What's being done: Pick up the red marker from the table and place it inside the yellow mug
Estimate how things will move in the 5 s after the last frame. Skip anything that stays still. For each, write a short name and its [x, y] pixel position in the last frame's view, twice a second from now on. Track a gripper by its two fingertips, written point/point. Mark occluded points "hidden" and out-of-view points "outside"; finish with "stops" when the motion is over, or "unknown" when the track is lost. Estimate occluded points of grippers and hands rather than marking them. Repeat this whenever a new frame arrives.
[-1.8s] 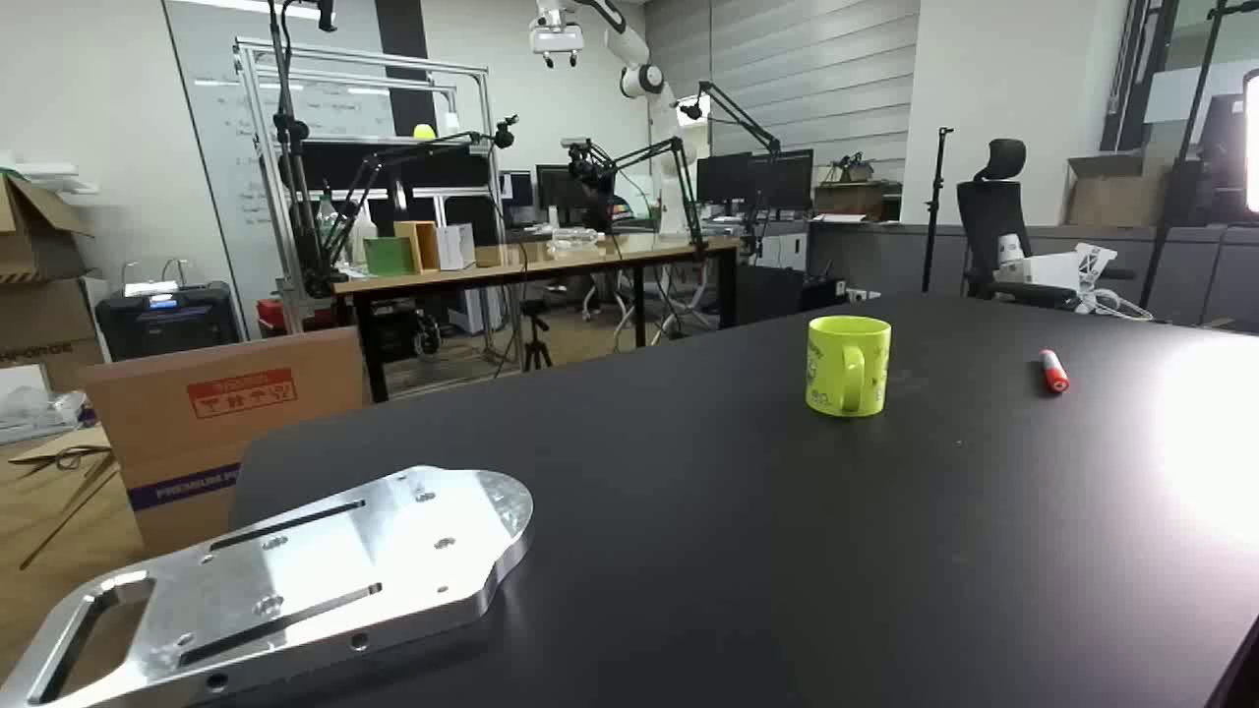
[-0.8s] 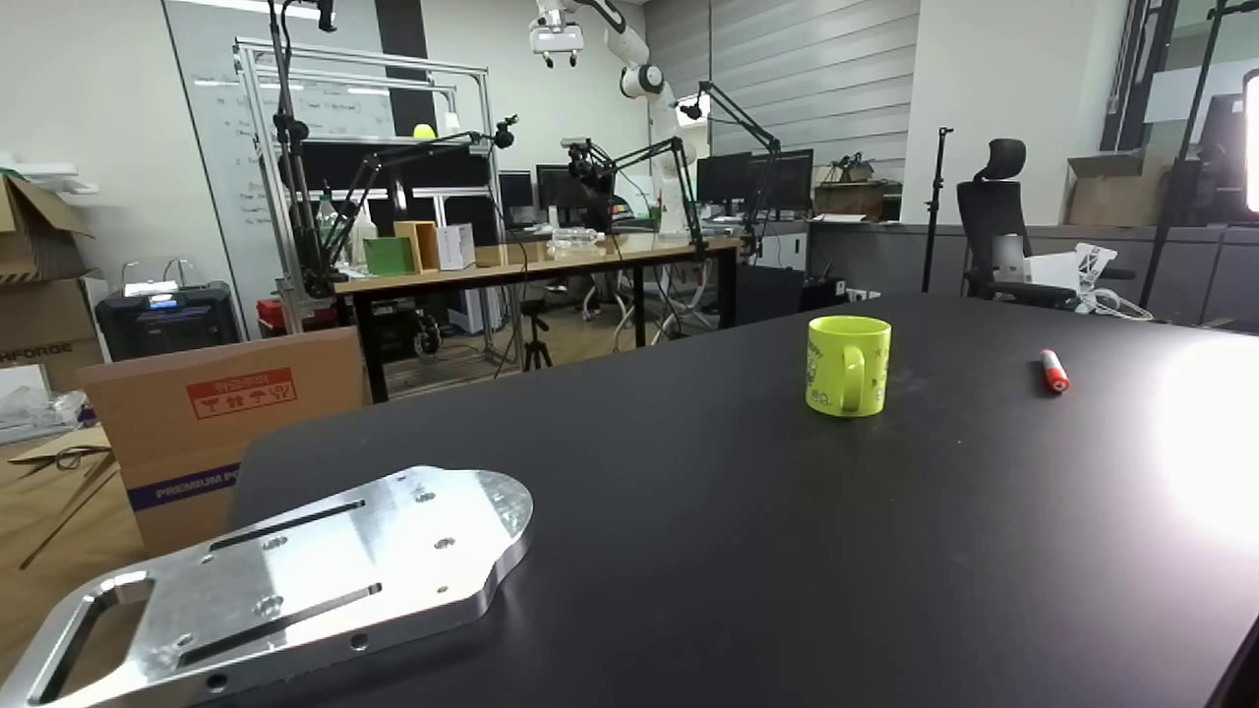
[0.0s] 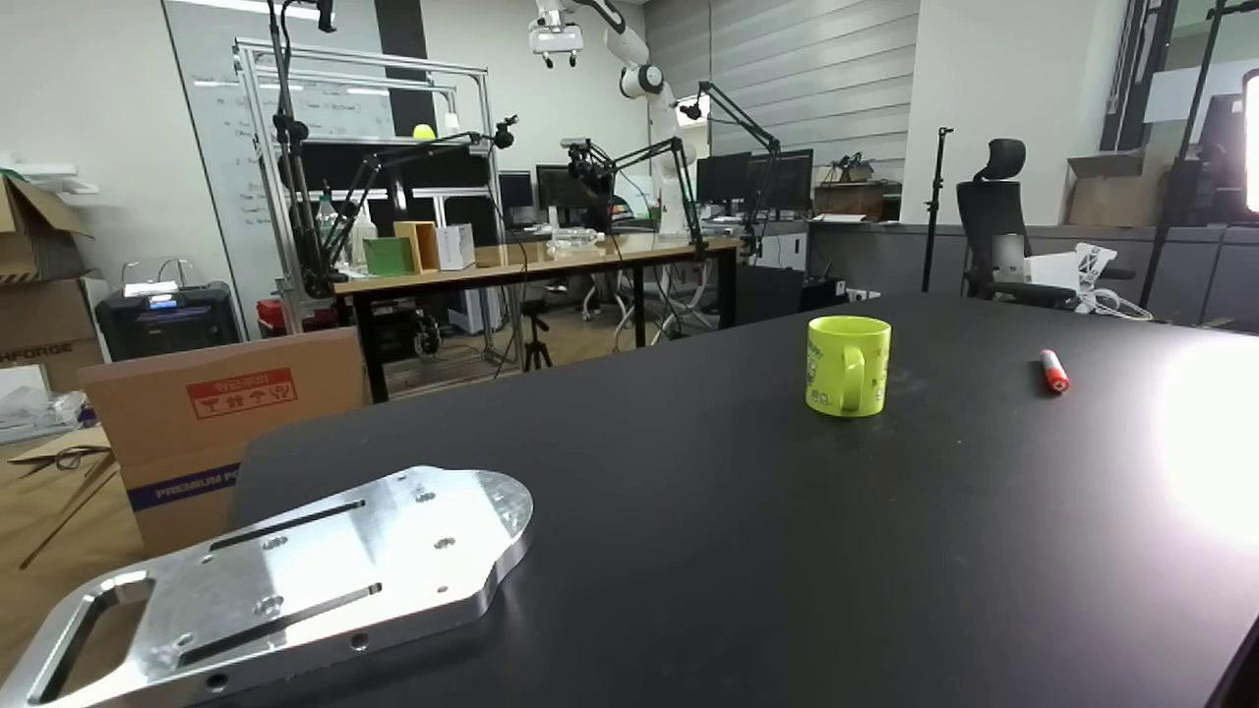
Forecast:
gripper: outside [1112, 102]/[1033, 110] [1141, 185]/[1042, 193] [1186, 209]/[1078, 213] [1185, 209]/[1076, 214] [1152, 205]/[1050, 205] [1102, 236]/[1012, 231] [1115, 284]/[1025, 280] [1120, 289]/[1029, 287] [1131, 305]/[1038, 302] [1140, 340]/[1048, 330]

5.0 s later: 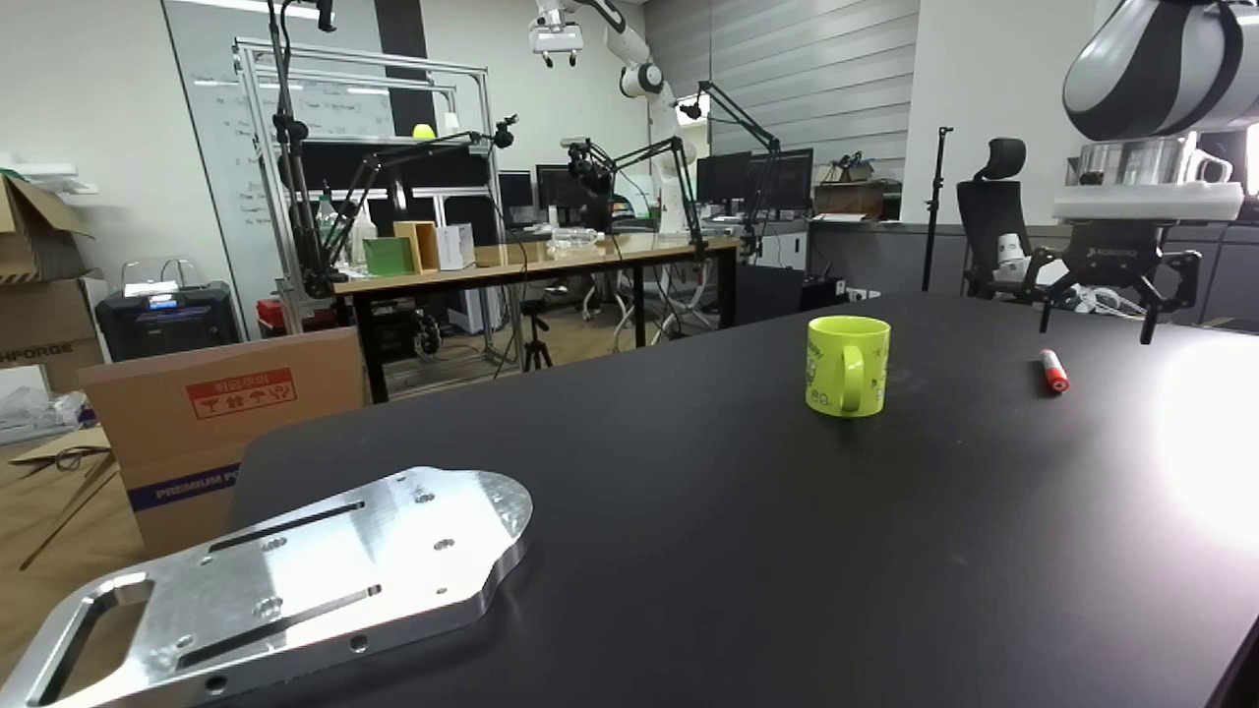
red marker: [1054, 370] [1054, 370] [1054, 370] [1055, 370] [1056, 372] [1021, 341] [973, 304] [913, 262] [879, 232] [877, 229] [877, 248]
gripper: [1140, 340]/[1048, 330] [1120, 359]/[1030, 346] [1112, 377]/[1023, 364] [1089, 387]/[1032, 379] [1066, 382]/[1045, 379] [1048, 368]/[1028, 365] [987, 312]/[968, 308] [912, 274]/[895, 270] [884, 219]/[864, 215] [886, 226]/[865, 223] [885, 242]/[864, 239]

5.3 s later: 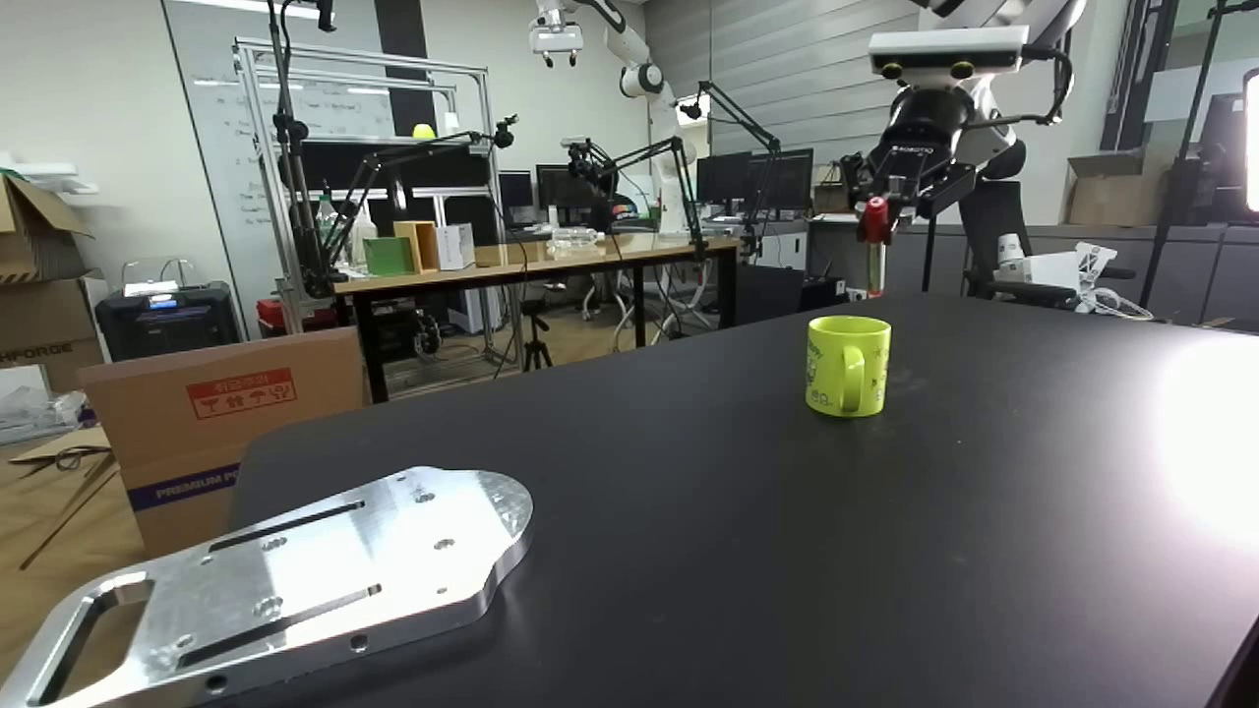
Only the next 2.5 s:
red marker: [875, 248] [872, 246] [864, 269] [851, 303] [844, 330] [844, 354]
gripper: [886, 243]/[865, 239] [883, 240]/[861, 236] [873, 263]/[853, 258] [860, 295]/[841, 290] [855, 314]/[833, 307] [878, 291]/[819, 273]

